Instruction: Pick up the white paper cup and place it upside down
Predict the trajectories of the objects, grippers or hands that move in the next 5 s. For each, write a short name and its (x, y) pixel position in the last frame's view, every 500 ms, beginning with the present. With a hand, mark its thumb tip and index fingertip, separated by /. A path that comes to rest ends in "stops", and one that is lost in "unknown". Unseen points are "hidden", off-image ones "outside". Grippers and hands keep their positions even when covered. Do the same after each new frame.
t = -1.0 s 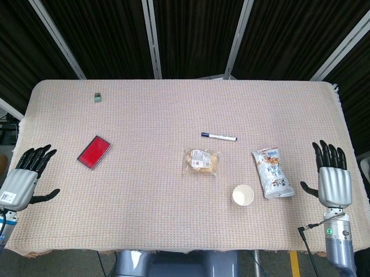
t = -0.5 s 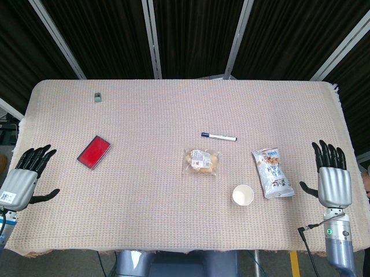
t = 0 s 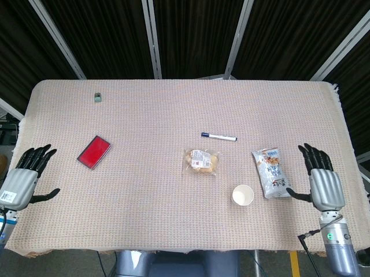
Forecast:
white paper cup: (243, 196) (243, 196) (243, 196) (242, 193) (242, 192) (243, 196) (242, 196) (234, 192) (230, 187) (239, 182) (244, 177)
right robot hand: (287, 189)/(299, 146) (258, 213)/(255, 173) (249, 219)/(242, 183) (246, 215)/(240, 183) (244, 209)/(240, 178) (243, 209)/(240, 179) (240, 206)/(238, 186) (231, 199)/(230, 184) (227, 193)/(227, 178) (242, 189)/(243, 172) (248, 186)/(248, 166)

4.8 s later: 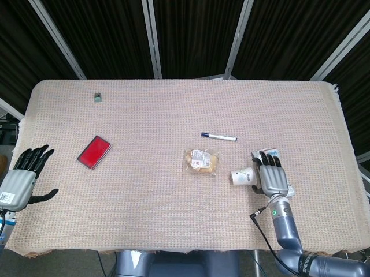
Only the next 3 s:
white paper cup: (244, 177) (243, 177) (243, 177) (233, 175) (222, 177) (223, 179) (225, 182)
right robot hand: (253, 186)/(254, 165) (241, 187)/(239, 166) (239, 185)/(237, 169) (230, 182)/(230, 168) (218, 183)/(222, 168) (220, 185)/(227, 170) (225, 187)/(233, 173)

